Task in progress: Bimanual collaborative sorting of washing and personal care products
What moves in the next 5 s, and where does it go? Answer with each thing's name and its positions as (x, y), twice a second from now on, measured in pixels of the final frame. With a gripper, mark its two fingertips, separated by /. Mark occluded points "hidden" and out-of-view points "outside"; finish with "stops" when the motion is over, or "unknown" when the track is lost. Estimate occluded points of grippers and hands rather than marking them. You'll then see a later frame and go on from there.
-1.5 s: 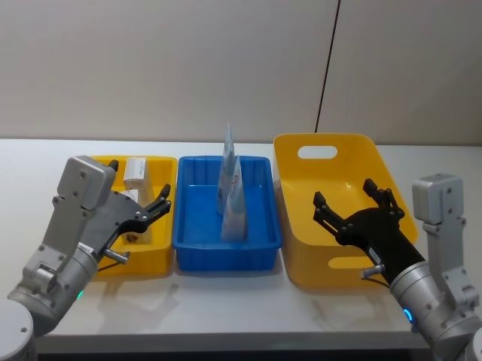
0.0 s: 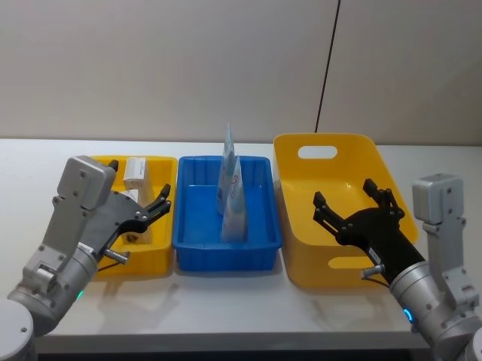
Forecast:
white marbled soap box: (134, 217) (134, 217) (134, 217) (134, 217) (134, 217) (134, 217) (134, 217) (133, 217) (131, 217) (126, 217) (124, 217)
robot's left gripper: (117, 164)/(166, 188) (117, 163)/(166, 188) (112, 170)/(160, 194) (102, 188)/(150, 208) (100, 192)/(147, 205) (101, 194)/(147, 204) (105, 199)/(149, 208) (101, 206)/(145, 213) (100, 209)/(143, 214) (104, 211)/(138, 214) (112, 212)/(130, 213)

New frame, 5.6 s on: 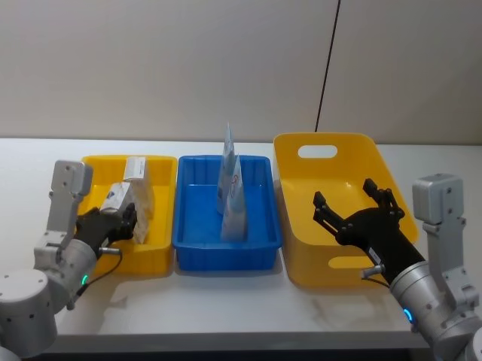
white marbled soap box: (124, 213) (130, 185) (144, 171) (164, 168) (187, 182) (210, 209) (222, 245) (234, 280) (241, 305) (242, 308) (242, 309)
robot's left gripper: (113, 207)/(130, 209) (117, 176)/(133, 181) (130, 148)/(146, 157) (153, 142)/(168, 156) (181, 158)/(193, 176) (209, 189)/(216, 211) (230, 233)/(231, 259) (246, 266)/(241, 294) (251, 279)/(243, 307) (251, 283)/(243, 311) (251, 284)/(243, 312)

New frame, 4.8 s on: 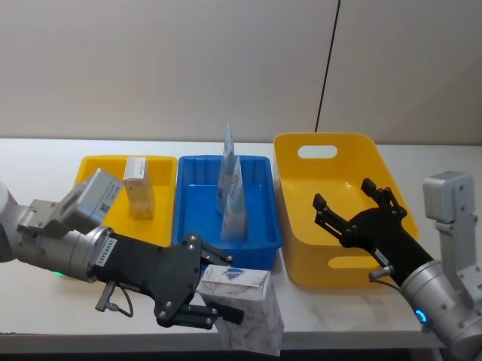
robot's right gripper: (318, 197)/(365, 180) (329, 212)/(371, 187) (352, 244)/(384, 207) (364, 291)/(382, 239) (337, 321)/(354, 262) (314, 344)/(332, 279) (296, 356)/(312, 288) outside/(288, 295) (248, 359)/(268, 294) (234, 345)/(254, 287) (234, 327)/(245, 297)

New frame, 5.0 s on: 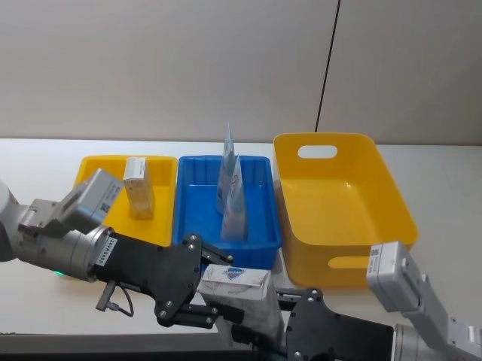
white marbled soap box: (242, 308) (243, 309) (249, 307) (272, 290) (309, 255) (345, 220) (373, 179) (378, 143) (366, 133) (360, 140) (356, 178)
robot's left gripper: (252, 285)/(243, 312) (254, 281)/(242, 318) (258, 266)/(236, 334) (249, 244)/(232, 313) (231, 208)/(228, 269) (229, 183)/(237, 234) (231, 176)/(241, 225) (231, 174)/(243, 222) stops
robot's right gripper: (234, 327)/(245, 297) (235, 323)/(243, 300) (237, 328)/(245, 305) (258, 317)/(267, 295) (292, 284)/(304, 266) (330, 238)/(344, 224) (360, 190)/(377, 181) (368, 149)/(387, 143) (352, 138)/(370, 135) (350, 147)/(368, 144) (346, 150)/(372, 146)

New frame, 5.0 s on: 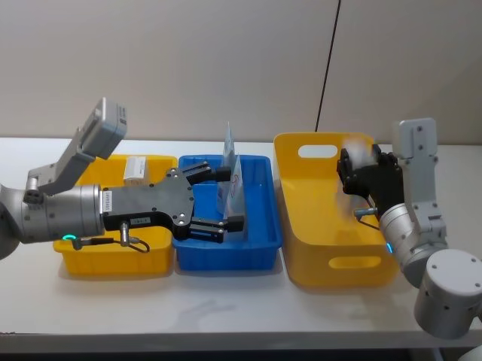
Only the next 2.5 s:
white marbled soap box: (356, 178) (360, 225) (362, 224) stops
robot's right gripper: (346, 150)/(372, 146) (336, 154)/(384, 146) (335, 155)/(384, 147) (324, 164)/(371, 153) (312, 189)/(357, 172) (296, 214)/(339, 191)

